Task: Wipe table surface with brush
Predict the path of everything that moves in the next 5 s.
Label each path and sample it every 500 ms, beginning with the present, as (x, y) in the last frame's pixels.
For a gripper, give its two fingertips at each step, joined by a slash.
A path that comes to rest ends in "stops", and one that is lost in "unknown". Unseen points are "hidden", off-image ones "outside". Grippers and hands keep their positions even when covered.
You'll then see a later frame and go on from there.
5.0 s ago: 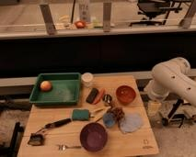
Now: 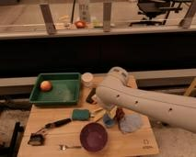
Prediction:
robot's right gripper: (113, 114)/(95, 97) (108, 114)/(88, 99) (103, 113)/(82, 101) (98, 113)/(77, 102) (93, 111)/(70, 104) (90, 111)/(67, 105) (86, 110)/(62, 106) (83, 110)/(60, 107) (80, 111)/(57, 108) (77, 110)/(54, 108) (75, 109)/(52, 108)

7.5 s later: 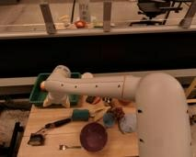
black long-handled brush: (48, 131) (48, 131) (48, 131) (48, 131) (48, 131) (48, 131) (48, 131) (48, 131) (50, 131) (52, 131) (53, 129)
robot's right gripper: (67, 105)/(44, 105) (64, 109)/(41, 107) (61, 116)/(38, 111) (59, 124)/(39, 114) (60, 127)/(42, 115) (59, 129)/(41, 118) (59, 131)/(42, 119) (59, 131)/(43, 120) (55, 128)/(47, 123) (52, 125)/(51, 125) (52, 124)/(50, 123)

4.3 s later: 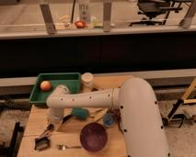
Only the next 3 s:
black long-handled brush: (52, 131) (53, 130) (52, 129) (51, 127) (50, 123) (49, 118) (48, 114)
robot's right gripper: (53, 126)/(51, 125) (52, 125)/(51, 124) (50, 122)/(49, 122) (49, 120)/(48, 120) (50, 119)/(49, 119) (53, 112)/(52, 112) (46, 109)/(44, 109)

